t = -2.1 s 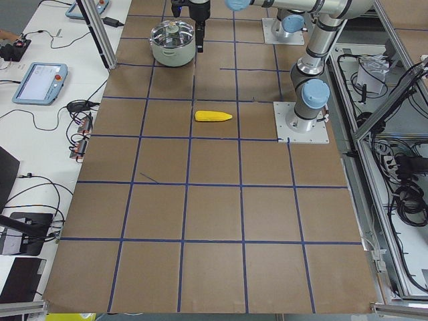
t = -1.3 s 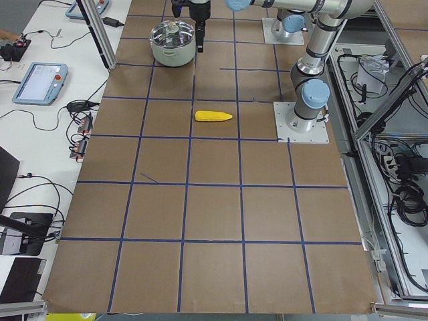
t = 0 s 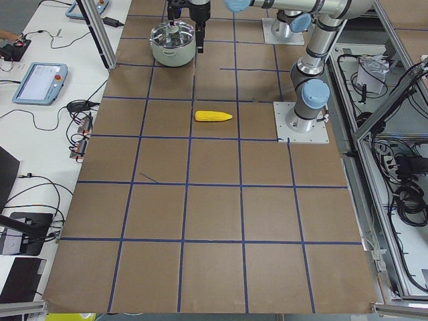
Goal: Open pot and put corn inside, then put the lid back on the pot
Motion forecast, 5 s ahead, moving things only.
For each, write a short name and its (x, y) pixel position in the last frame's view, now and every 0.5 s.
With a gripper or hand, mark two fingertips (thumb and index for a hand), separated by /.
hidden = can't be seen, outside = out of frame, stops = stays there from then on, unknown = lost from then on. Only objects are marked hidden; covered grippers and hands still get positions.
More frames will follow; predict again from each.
human hand: (13, 40)/(21, 38) (13, 40)/(21, 38) (13, 40)/(21, 38) (13, 40)/(21, 38) (13, 40)/(21, 38) (13, 40)/(21, 38) (13, 40)/(20, 38) (12, 41)/(19, 39) (14, 41)/(17, 44) (16, 42)/(14, 50) (18, 43)/(11, 55)
robot's left gripper: (201, 53)/(202, 39) (201, 53)/(202, 39) (201, 53)/(202, 39) (201, 53)/(202, 39) (202, 52)/(203, 39) (203, 57)/(205, 43) (206, 81)/(207, 67) (208, 103)/(209, 89) (208, 114)/(210, 100) (204, 119)/(207, 106) (205, 120)/(207, 108)
robot's right gripper: (173, 26)/(175, 16) (171, 31)/(173, 21) (171, 32)/(172, 22) (171, 31)/(172, 24) (171, 31)/(172, 25) (171, 30)/(171, 24) (171, 16)/(172, 11) outside outside outside outside

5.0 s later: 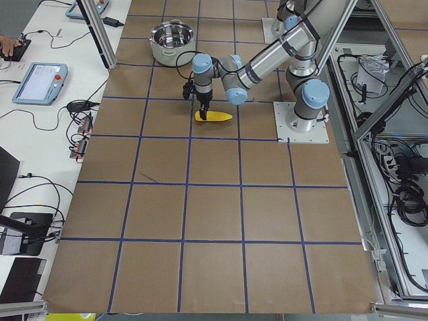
yellow corn cob: (213, 116) (213, 116) (210, 107) (198, 83) (183, 54) (174, 39) (172, 40) stops
human hand: (18, 43)/(11, 55) (19, 43)/(10, 55) (19, 43)/(9, 55) (16, 42)/(12, 50) (13, 42)/(15, 44) (11, 42)/(17, 40) (10, 42)/(17, 40) (10, 42)/(16, 41) (9, 41)/(15, 39) (6, 38)/(11, 34) (9, 39)/(10, 40)
robot's left gripper: (205, 120)/(207, 108) (206, 119)/(208, 112) (205, 111)/(205, 107) (192, 82)/(192, 78) (175, 49)/(176, 46) (164, 34)/(164, 31) (162, 31)/(162, 29) (163, 37)/(164, 33) (161, 37)/(163, 26) (157, 40)/(160, 29) (178, 50)/(179, 37)

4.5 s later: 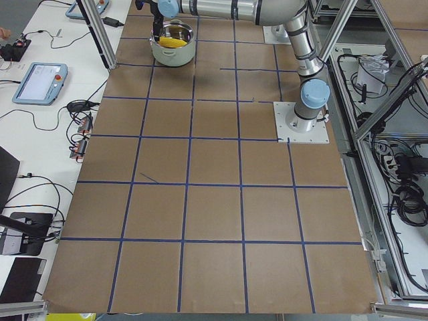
glass pot lid: hidden hidden (174, 17) (171, 23) (169, 30) (170, 31) stops
human hand: (6, 37)/(11, 34) (9, 39)/(10, 41) (12, 41)/(10, 48) (13, 41)/(9, 49) (13, 41)/(9, 50) (13, 41)/(9, 50) (13, 41)/(9, 50) (13, 41)/(9, 50) (11, 41)/(7, 50) stops
robot's left gripper: (158, 41)/(161, 29) (180, 50)/(181, 38) (206, 51)/(205, 38) (202, 48)/(201, 35) (208, 49)/(208, 36) stops
robot's right gripper: outside (196, 0)/outside (178, 9)/(178, 3) (170, 22)/(169, 17) (167, 28)/(167, 22) (169, 29)/(168, 24) (169, 29)/(169, 24) (172, 30)/(171, 25) (172, 31)/(172, 25) (170, 27)/(169, 19) outside

